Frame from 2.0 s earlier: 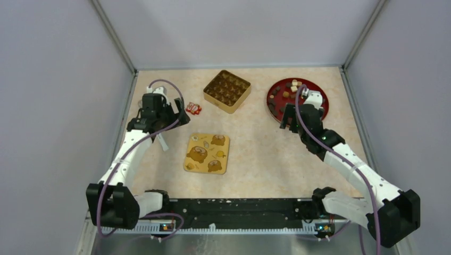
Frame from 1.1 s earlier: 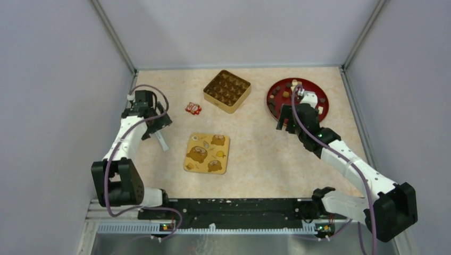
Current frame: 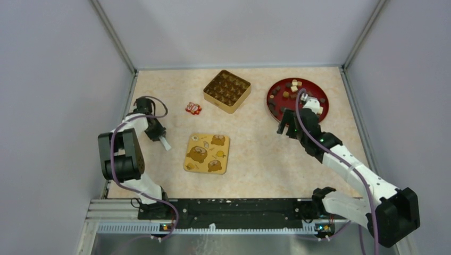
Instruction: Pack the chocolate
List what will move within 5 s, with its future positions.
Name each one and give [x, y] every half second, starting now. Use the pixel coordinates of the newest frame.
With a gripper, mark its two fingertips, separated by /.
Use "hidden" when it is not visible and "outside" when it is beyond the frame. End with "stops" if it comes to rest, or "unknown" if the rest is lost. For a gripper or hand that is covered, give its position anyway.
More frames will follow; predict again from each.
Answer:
metal tongs with white handle: [153, 125] [182, 102] [243, 127] [257, 142] [260, 146] [261, 147] [261, 147] [261, 147] [261, 149] [256, 146] [262, 144]
robot's left gripper: [161, 139]/[164, 137] [184, 119]/[188, 118] [235, 146]/[238, 147] [252, 157]/[254, 157] [251, 159]/[261, 157] [241, 132]/[251, 131] [214, 111]/[227, 110] [211, 119]/[224, 118] [210, 120]/[223, 119] stops
robot's right gripper: [280, 124]/[299, 128] [286, 123]/[305, 127] [297, 117]/[317, 123] [301, 119]/[321, 125] [301, 120]/[321, 127] [273, 140]/[289, 145] [256, 146]/[267, 150] [256, 147]/[261, 149] [256, 149]/[257, 150] [253, 147]/[254, 147] [252, 140]/[268, 138]

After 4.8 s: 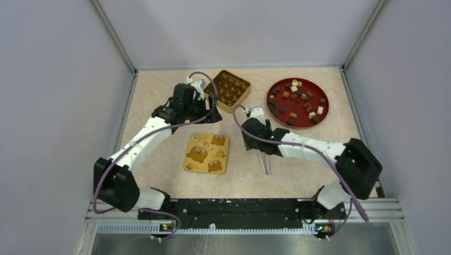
metal tongs with white handle: [261, 144] [263, 144] [262, 144] [261, 144] [261, 144] [260, 144] [262, 139] [275, 126] [291, 121] [293, 121] [293, 111]
robot's left gripper: [207, 119]/[221, 118] [207, 119]/[221, 118] [206, 118]/[221, 117] [206, 118]/[220, 117] [206, 118]/[220, 117] [205, 118]/[220, 117] [205, 118]/[220, 117] [202, 117]/[217, 116] [202, 116]/[217, 116] [202, 116]/[217, 116] [189, 124]/[205, 123]
robot's right gripper: [250, 141]/[263, 138] [256, 152]/[273, 152] [255, 149]/[268, 149] [255, 148]/[268, 147] [255, 148]/[268, 147] [254, 149]/[264, 147] [259, 148]/[260, 148] [277, 122]/[278, 122] [289, 126]/[292, 126] [290, 125]/[296, 125] [290, 121]/[296, 121]

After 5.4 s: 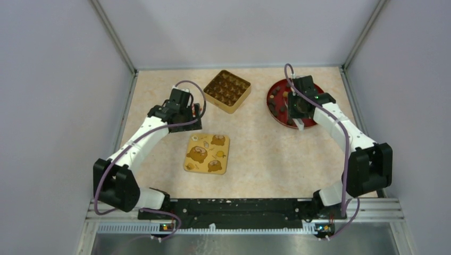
metal tongs with white handle: [294, 103] [292, 99] [290, 95] [290, 96] [290, 92] [291, 94] [291, 96] [291, 97] [285, 101] [277, 107] [255, 107]
gold chocolate box: [227, 91] [227, 91] [227, 91] [227, 91] [227, 91] [227, 91] [227, 91] [230, 96] [236, 106] [241, 114] [240, 114]
round caramel chocolate: [285, 94] hidden hidden hidden hidden hidden hidden hidden hidden [268, 93] [243, 94]
robot's left gripper: [183, 129]/[200, 127] [185, 127]/[202, 125] [186, 125]/[203, 123] [191, 126]/[208, 124] [203, 115]/[219, 109] [208, 109]/[219, 100] [216, 108]/[223, 101] [219, 109]/[222, 107] [223, 121]/[227, 119] [220, 124]/[230, 121] [204, 110]/[217, 107]
robot's right gripper: [291, 115]/[297, 115] [288, 108]/[294, 108] [285, 107]/[293, 107] [286, 107]/[292, 107] [286, 105]/[292, 105] [288, 105]/[294, 105] [289, 107]/[295, 107] [288, 107]/[294, 107] [287, 105]/[293, 105] [274, 108]/[280, 108] [253, 109]/[259, 108]

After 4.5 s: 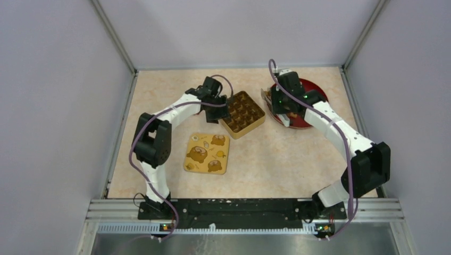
metal tongs with white handle: [276, 107] [254, 107] [246, 108] [242, 112] [243, 111] [244, 109] [274, 104] [296, 110] [300, 116] [300, 119] [298, 121]
round caramel chocolate: [266, 93] [242, 94] [234, 97] [229, 103] [228, 105] stops
robot's left gripper: [219, 122]/[230, 120] [202, 111]/[214, 107] [184, 120]/[197, 114] [185, 120]/[198, 115] [186, 121]/[199, 116] [186, 122]/[199, 116] [186, 122]/[199, 116] [189, 122]/[201, 116] [191, 122]/[203, 117] stops
robot's right gripper: [272, 109]/[278, 108] [252, 110]/[257, 108] [242, 111]/[248, 110] [239, 115]/[244, 113] [238, 113]/[244, 111] [240, 112]/[243, 111] [272, 98]/[275, 97] [292, 122]/[299, 122] [295, 124]/[304, 124] [294, 131]/[303, 131] [293, 129]/[301, 130]

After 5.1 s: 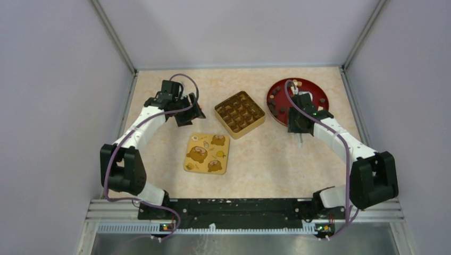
metal tongs with white handle: [298, 122] [298, 119] [290, 110] [262, 108] [250, 109] [246, 110] [245, 109] [258, 108] [292, 110] [315, 111] [317, 112]
square caramel chocolate: hidden hidden [282, 92] [252, 94] [240, 97] [236, 100] stops
robot's left gripper: [193, 123]/[205, 117] [193, 124]/[205, 118] [192, 125]/[205, 119] [190, 125]/[202, 119] [188, 127]/[200, 121] stops
robot's right gripper: [292, 129]/[300, 129] [293, 127]/[300, 128] [290, 111]/[296, 112] [253, 109]/[259, 108] [247, 112]/[253, 110] [242, 114]/[249, 113] [242, 113]/[244, 112] [252, 102]/[255, 101] [305, 115]/[309, 116] [309, 120]/[315, 121] [311, 117]/[318, 119]

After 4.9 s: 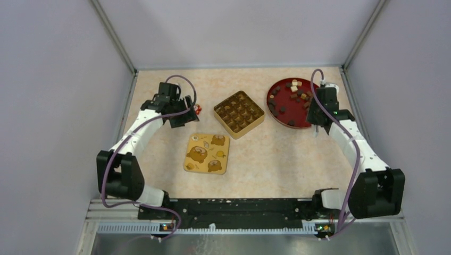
metal tongs with white handle: [317, 111] [317, 116] [316, 119] [317, 119] [315, 119] [310, 120] [309, 119] [300, 111] [274, 106] [254, 106] [252, 105]
white chocolate piece: hidden hidden hidden hidden hidden [304, 114] [304, 114] [293, 101] [265, 93] [245, 94] [243, 94]
robot's right gripper: [311, 118]/[317, 119] [310, 125]/[318, 127] [310, 125]/[318, 127] [312, 125]/[320, 126] [310, 126]/[318, 128] [305, 127]/[312, 128] [304, 126]/[311, 127] [303, 120]/[309, 121] [266, 104]/[272, 103] [251, 109]/[256, 108] [249, 107]/[254, 106]

